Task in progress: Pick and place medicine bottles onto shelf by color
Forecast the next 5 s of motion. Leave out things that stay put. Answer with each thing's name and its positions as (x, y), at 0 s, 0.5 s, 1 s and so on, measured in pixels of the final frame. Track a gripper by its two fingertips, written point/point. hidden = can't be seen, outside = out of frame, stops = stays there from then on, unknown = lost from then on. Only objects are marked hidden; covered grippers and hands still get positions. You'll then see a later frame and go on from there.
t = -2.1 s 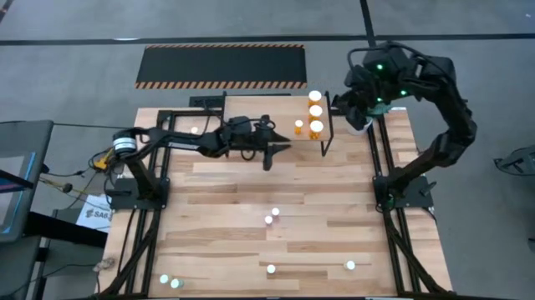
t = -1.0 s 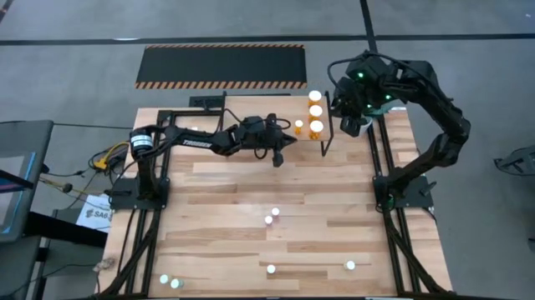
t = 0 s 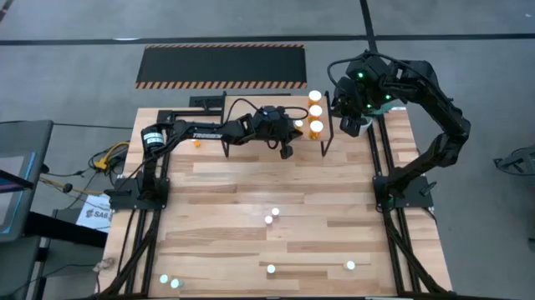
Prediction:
small orange medicine bottle: (298, 127) (297, 120) (295, 111) (295, 111) (295, 110) (295, 110) (295, 110) (295, 109) (295, 104) stops
robot's left gripper: (303, 134)/(303, 134) (301, 127)/(301, 127) (296, 117)/(296, 117) (300, 125)/(300, 125) (296, 119)/(296, 119) (297, 121)/(297, 121) (295, 119)/(295, 119) (296, 117)/(296, 117) (293, 111)/(293, 111) (296, 114)/(296, 114) (297, 107)/(297, 107)

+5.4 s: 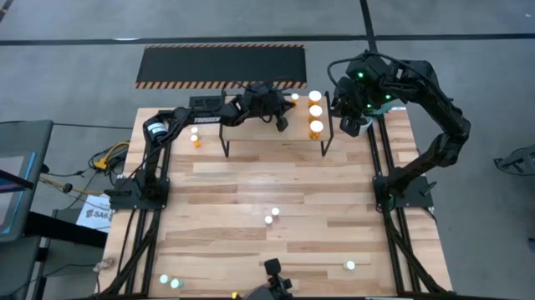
robot's left gripper: (294, 104)/(294, 104) (294, 104)/(294, 104) (280, 117)/(280, 117) (215, 136)/(215, 136) (196, 153)/(196, 154) (182, 144)/(194, 151) (183, 136)/(198, 140) (188, 136)/(202, 138) stops
robot's right gripper: (333, 117)/(335, 110) (333, 117)/(335, 110) (332, 116)/(334, 110) (323, 135)/(325, 128) (322, 167)/(325, 161) (330, 172)/(333, 164) (348, 162)/(350, 155) (345, 164)/(347, 156) (344, 159)/(346, 152) stops

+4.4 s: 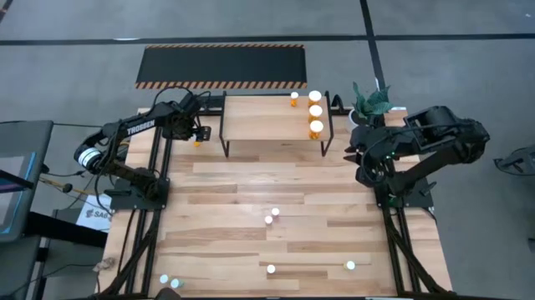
small orange medicine bottle: (196, 141) (195, 141) (195, 141) (194, 141) (192, 140) (191, 135) hidden hidden (251, 124) (252, 128) (254, 129)
robot's left gripper: (189, 138)/(201, 139) (189, 138)/(199, 139) (191, 138)/(198, 139) (192, 138)/(197, 139) (188, 137)/(192, 138) (191, 128)/(196, 130) (213, 115)/(217, 117) (244, 115)/(248, 119) (251, 121)/(254, 124) (249, 123)/(252, 127) (251, 125)/(255, 129)

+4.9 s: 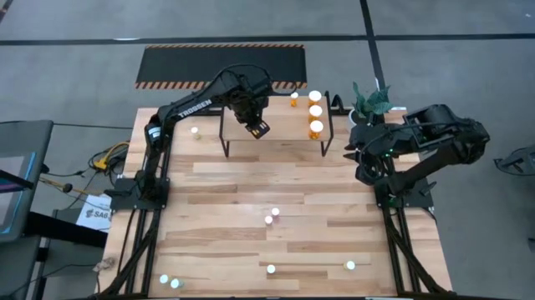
robot's left gripper: (251, 125)/(255, 129) (251, 125)/(255, 129) (250, 123)/(256, 131) (251, 107)/(259, 117) (219, 83)/(228, 95) (197, 99)/(206, 110) (197, 105)/(205, 116) stops
robot's right gripper: (344, 156)/(345, 149) (344, 156)/(345, 149) (344, 156)/(345, 149) (343, 156)/(345, 148) (301, 154)/(303, 146) (250, 139)/(250, 138) (239, 137)/(239, 137) (241, 130)/(242, 130) (243, 135)/(243, 135) (248, 131)/(248, 131) (255, 127)/(256, 127)

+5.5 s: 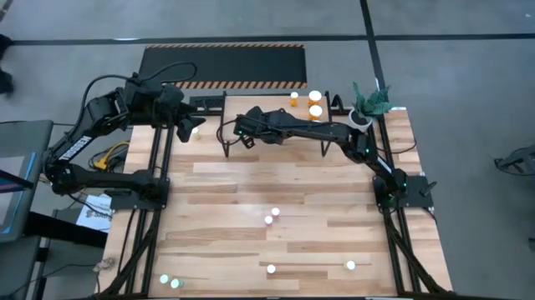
robot's left gripper: (198, 110)/(205, 120) (198, 110)/(205, 120) (223, 107)/(228, 119) (247, 109)/(248, 115) (266, 116)/(266, 116) (271, 118)/(271, 118) (273, 117)/(273, 117) (276, 113)/(276, 113) (273, 116)/(273, 116) (242, 98)/(242, 98) (222, 97)/(222, 97)
robot's right gripper: (264, 123)/(264, 123) (267, 126)/(267, 126) (294, 115)/(294, 115) (338, 110)/(339, 110) (349, 115)/(349, 115) (352, 114)/(352, 114) (351, 114)/(351, 114) (350, 114)/(350, 114) (348, 115)/(348, 114) (295, 119)/(295, 119) (255, 117)/(256, 117)

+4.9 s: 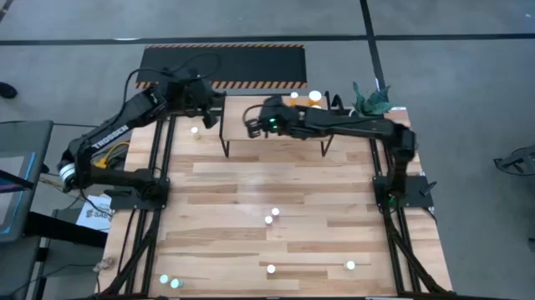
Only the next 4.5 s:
robot's right gripper: (259, 117)/(259, 117) (259, 120)/(259, 120) (266, 115)/(266, 115) (273, 116)/(274, 116) (282, 116)/(282, 116) (286, 117)/(286, 117) (284, 117)/(284, 117) (271, 110)/(271, 110) (279, 107)/(279, 107) (288, 112)/(288, 112)

